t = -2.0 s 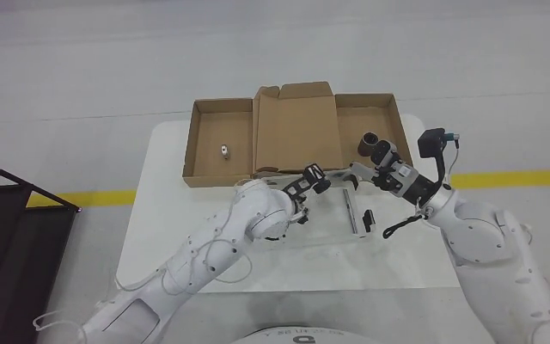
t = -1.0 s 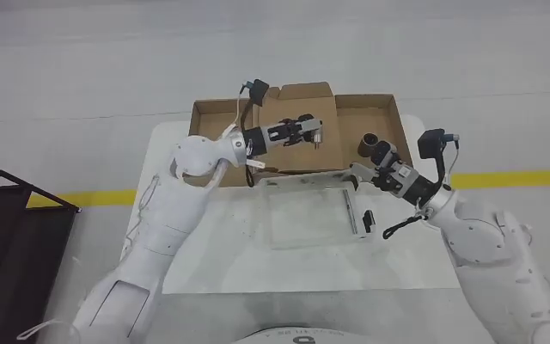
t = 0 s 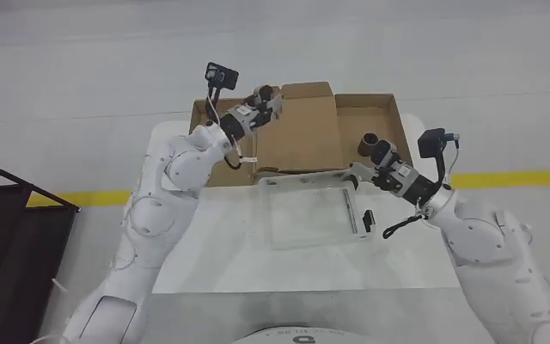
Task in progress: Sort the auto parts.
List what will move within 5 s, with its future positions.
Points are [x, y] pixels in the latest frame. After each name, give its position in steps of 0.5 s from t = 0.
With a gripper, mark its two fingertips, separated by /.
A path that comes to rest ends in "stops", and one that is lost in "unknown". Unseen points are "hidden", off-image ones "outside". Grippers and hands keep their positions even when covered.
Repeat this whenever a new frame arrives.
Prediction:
robot's left gripper: [277, 95]/[280, 96] [283, 116]/[287, 119] [236, 104]/[239, 105] [231, 131]/[235, 132] [227, 127]/[245, 131] [215, 126]/[253, 133] stops
robot's right gripper: [350, 169]/[374, 146] [350, 169]/[374, 146] [350, 169]/[374, 146] [350, 169]/[374, 146] [350, 169]/[374, 146] [350, 169]/[374, 146] [338, 183]/[362, 154] [316, 230]/[341, 190] [303, 216]/[340, 191] [298, 208]/[339, 192] [301, 211]/[340, 198]

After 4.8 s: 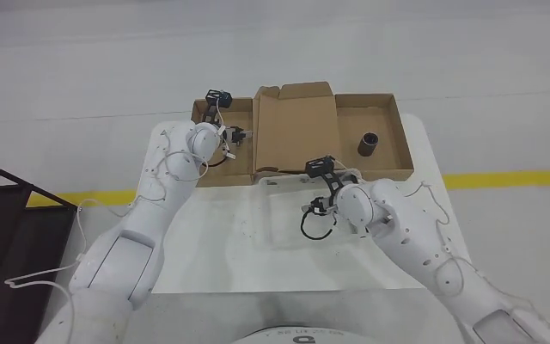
long silver metal rod: [351, 212] [351, 212] [351, 212] [350, 212] [349, 212] [345, 212] [339, 214] [333, 215] [330, 212] [325, 210] [340, 192]
robot's right gripper: [299, 210]/[338, 197] [303, 211]/[344, 197] [306, 212]/[347, 199] [301, 216]/[342, 201] [306, 214]/[347, 200] [303, 217]/[343, 202] [311, 217]/[344, 206] [325, 213]/[334, 210] [323, 206]/[325, 206] [314, 206]/[314, 206] [326, 182]/[325, 182]

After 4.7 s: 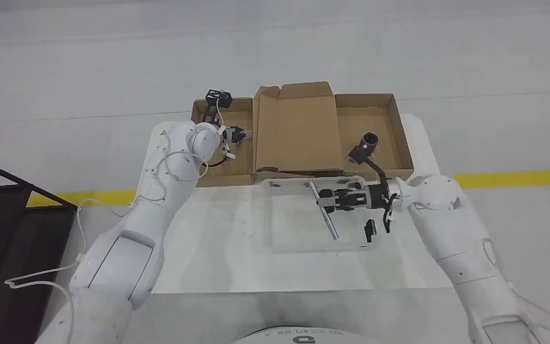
long silver metal rod: [324, 211] [351, 179] [352, 177] [350, 178] [349, 157] [366, 114] [371, 112] [362, 124] [366, 122] [366, 122] [357, 132]
robot's right gripper: [316, 201]/[316, 201] [345, 166]/[343, 166] [346, 165]/[345, 165] [345, 165]/[344, 166] [346, 144]/[345, 145] [370, 101]/[369, 103] [382, 99]/[381, 100] [363, 116]/[363, 117] [377, 110]/[378, 111] [368, 113]/[369, 113] [354, 120]/[368, 125]

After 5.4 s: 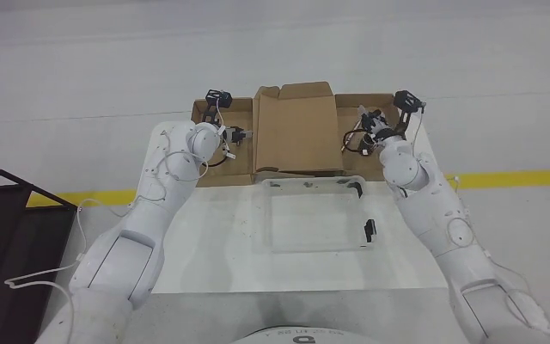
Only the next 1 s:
robot's right gripper: [356, 104]/[370, 113] [372, 92]/[378, 103] [378, 95]/[380, 104]

